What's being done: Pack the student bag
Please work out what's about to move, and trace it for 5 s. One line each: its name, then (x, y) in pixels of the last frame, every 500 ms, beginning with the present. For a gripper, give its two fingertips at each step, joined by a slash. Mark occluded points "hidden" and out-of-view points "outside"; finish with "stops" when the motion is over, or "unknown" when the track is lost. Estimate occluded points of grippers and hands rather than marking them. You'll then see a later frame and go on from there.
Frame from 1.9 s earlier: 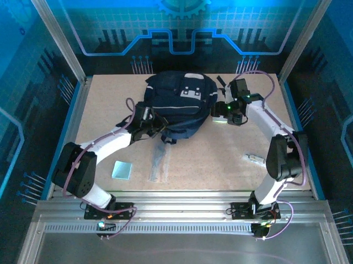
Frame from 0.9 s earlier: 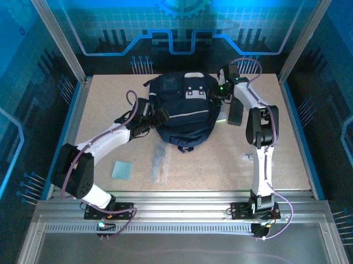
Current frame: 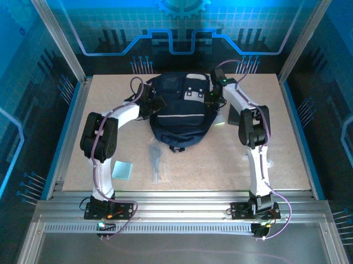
navy blue backpack: (182, 109) (178, 116) (178, 116) (179, 117) (180, 116) (186, 113) (190, 110) (193, 109) stops
black rectangular case: (236, 110) (236, 110) (237, 109) (237, 109) (238, 109) (239, 109) (242, 109) stops
small white box: (218, 119) (208, 139) (206, 142) (204, 146) (202, 149) (201, 151) stops
robot's left gripper: (150, 113)/(163, 104) (145, 96)/(157, 88) (138, 101)/(152, 93) (146, 135)/(160, 127) (151, 131)/(165, 122) (154, 120)/(167, 111) (156, 110)/(169, 101) (157, 116)/(170, 107) (161, 119)/(173, 109) (161, 119)/(174, 110) (185, 118)/(194, 118)
robot's right gripper: (208, 102)/(208, 102) (201, 120)/(204, 121) (197, 115)/(206, 118) (194, 119)/(204, 122) (193, 121)/(202, 124) (190, 123)/(199, 125) (198, 118)/(208, 120) (196, 123)/(207, 125) (193, 126)/(203, 128) (193, 120)/(203, 121) (233, 123)/(242, 130)

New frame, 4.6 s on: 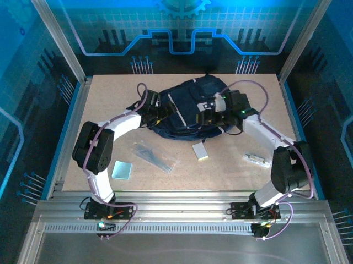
robot's left gripper: (161, 118)/(174, 111) (189, 118)/(196, 119) (200, 124)/(205, 126) (196, 122)/(202, 125) (197, 123)/(200, 124) (194, 121)/(194, 121) (171, 120)/(171, 120) (152, 113)/(153, 113) (178, 116)/(189, 119) (178, 123)/(186, 127) (179, 125)/(179, 125)
robot's right gripper: (198, 119)/(209, 120) (233, 123)/(241, 130) (225, 123)/(227, 125) (223, 123)/(224, 124) (222, 123)/(223, 123) (221, 123)/(222, 124) (221, 123)/(222, 123) (223, 118)/(224, 119) stops

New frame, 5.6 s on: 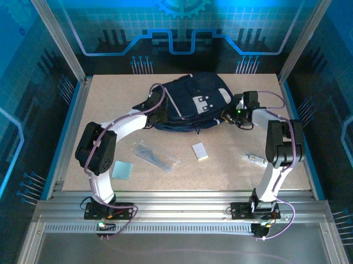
navy blue backpack: (189, 103) (190, 105) (195, 105) (198, 104) (198, 104) (195, 104) (190, 106) (189, 107) (193, 106) stops
small white box: (200, 151) (200, 151) (200, 151) (200, 151) (200, 151) (200, 151) (201, 152) (205, 152) (211, 154) stops
robot's left gripper: (159, 115)/(159, 115) (174, 118)/(174, 118) (188, 113)/(188, 113) (191, 116)/(191, 116) (184, 115)/(184, 115) (161, 109)/(161, 109) (162, 113)/(163, 113) (182, 113)/(182, 113) (195, 116)/(195, 116) (192, 117)/(192, 117) (170, 113)/(170, 113)
robot's right gripper: (222, 116)/(223, 117) (219, 101)/(230, 111) (206, 117)/(215, 126) (197, 120)/(200, 125) (199, 122)/(199, 122) (202, 126)/(202, 126) (209, 122)/(209, 123) (219, 110)/(226, 116) (210, 113)/(216, 119) (205, 114)/(206, 115) (205, 112)/(205, 112)

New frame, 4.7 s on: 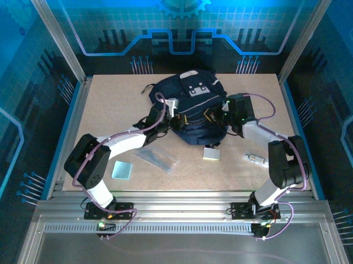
black rectangular case: (246, 109) (246, 109) (246, 109) (246, 109) (246, 109) (246, 109) (246, 109) (246, 109) (240, 110) (233, 110) (223, 113)
robot's left gripper: (184, 117)/(184, 117) (163, 107)/(164, 107) (155, 99)/(167, 100) (179, 111)/(193, 122) (190, 115)/(192, 117) (186, 108)/(186, 109) (178, 92)/(178, 92) (179, 94)/(179, 94) (179, 95)/(179, 95) (178, 95)/(180, 95) (178, 97)/(184, 98)
robot's right gripper: (205, 114)/(206, 114) (205, 110)/(205, 110) (202, 103)/(202, 103) (200, 99)/(200, 99) (203, 99)/(203, 99) (213, 95)/(220, 102) (234, 103)/(250, 110) (239, 112)/(257, 113) (242, 115)/(252, 116) (243, 110)/(253, 113) (219, 120)/(230, 122)

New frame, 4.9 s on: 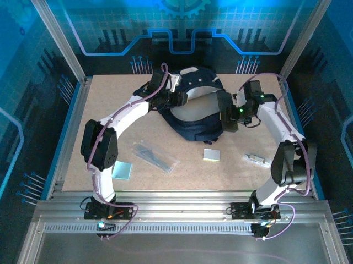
black rectangular case: (227, 111) (209, 116) (203, 117) (204, 117) (203, 110) (201, 106) (201, 105) hidden hidden hidden hidden
robot's left gripper: (176, 97)/(185, 98) (182, 97)/(182, 98) (182, 100)/(183, 100) (185, 100)/(185, 100) (187, 100)/(187, 100) (189, 100)/(190, 100) (188, 100)/(190, 100) (158, 106)/(173, 102) (134, 112)/(149, 105) (127, 117)/(141, 108) (128, 117)/(141, 108)
robot's right gripper: (223, 118)/(233, 121) (205, 121)/(215, 121) (198, 115)/(215, 115) (211, 136)/(219, 137) (202, 123)/(206, 124) (194, 111)/(198, 111) (194, 108)/(211, 106) (173, 146)/(188, 137) (153, 161)/(167, 148) (154, 165)/(166, 151) (157, 162)/(162, 156)

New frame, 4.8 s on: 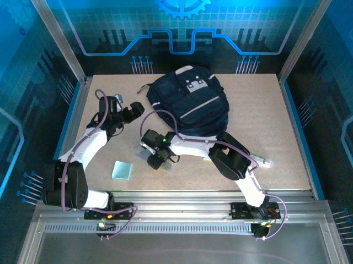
navy blue backpack: (190, 103) (190, 103) (190, 103) (190, 103) (190, 103) (189, 102) (186, 102) (184, 102) (181, 103) (184, 105) (188, 107)
clear plastic pouch of pens: (156, 158) (156, 155) (179, 133) (228, 118) (246, 123) (246, 124) (230, 119) (211, 112) (191, 104) hidden hidden
robot's left gripper: (127, 117)/(141, 108) (128, 116)/(141, 107) (138, 109)/(152, 103) (176, 101)/(190, 104) (194, 111)/(206, 121) (196, 118)/(197, 118) (192, 109)/(193, 109) (186, 93)/(187, 93) (185, 91)/(185, 91) (188, 93)/(189, 93) (192, 95)/(192, 95)
robot's right gripper: (155, 164)/(163, 154) (160, 159)/(162, 156) (171, 148)/(171, 148) (227, 120)/(227, 121) (244, 129)/(244, 129) (242, 127)/(243, 128) (240, 127)/(241, 127) (211, 119)/(211, 119) (187, 107)/(187, 107) (185, 105)/(185, 105) (183, 97)/(187, 103)

